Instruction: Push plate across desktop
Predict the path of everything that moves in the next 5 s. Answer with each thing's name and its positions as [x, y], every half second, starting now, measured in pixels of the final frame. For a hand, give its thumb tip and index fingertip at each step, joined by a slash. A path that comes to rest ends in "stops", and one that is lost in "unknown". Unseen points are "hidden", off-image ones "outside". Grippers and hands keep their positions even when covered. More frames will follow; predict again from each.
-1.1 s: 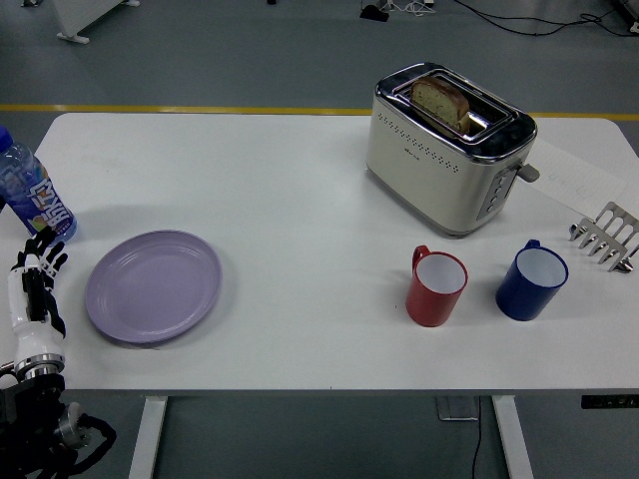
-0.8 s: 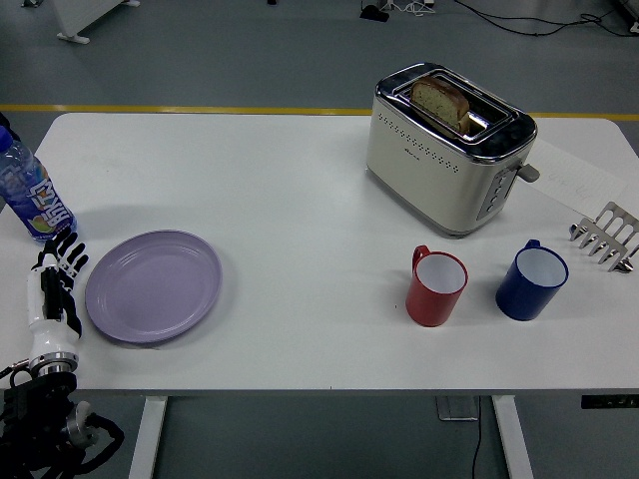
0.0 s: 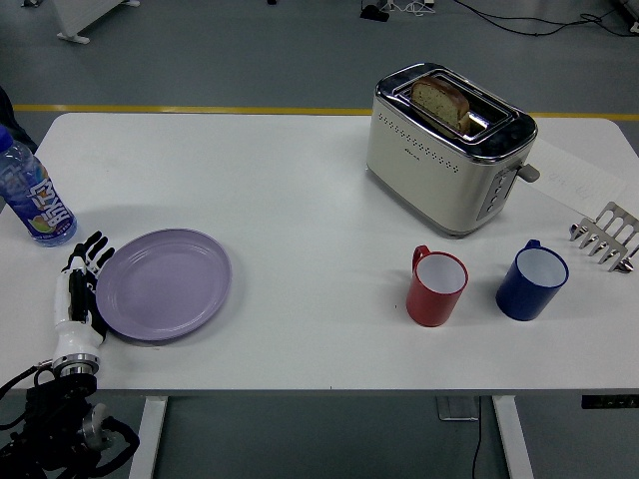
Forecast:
purple plate: [164, 284] [187, 284] [220, 286] [246, 290] [271, 297] [287, 304] [302, 311] [309, 315] stops
black and white robot hand: [78, 263]/[99, 234] [102, 259]/[126, 230] [139, 253]/[165, 226] [168, 253]/[195, 225] [197, 254]/[227, 228] [216, 257]/[247, 232] [233, 260]/[266, 236] [242, 262]/[275, 239] [236, 259]/[268, 237] [177, 242]/[206, 218] [69, 223]/[105, 199]

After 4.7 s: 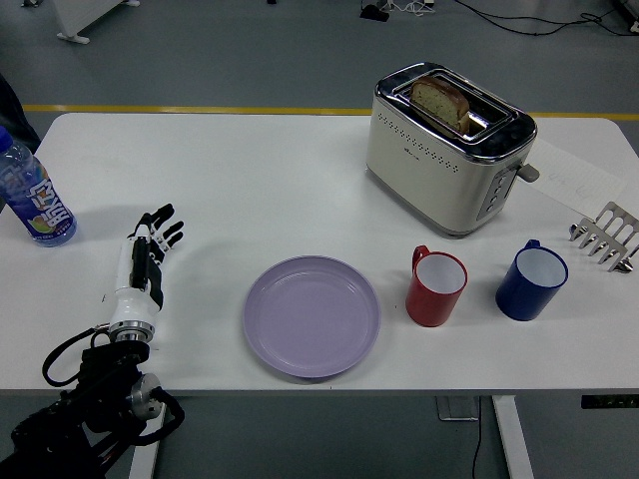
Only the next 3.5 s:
black and white robot hand: [142, 232]/[170, 207] [21, 217]/[62, 194] [0, 244]/[10, 222] [0, 242]/[10, 218] [0, 242]/[11, 218] [0, 247]/[10, 226] stops

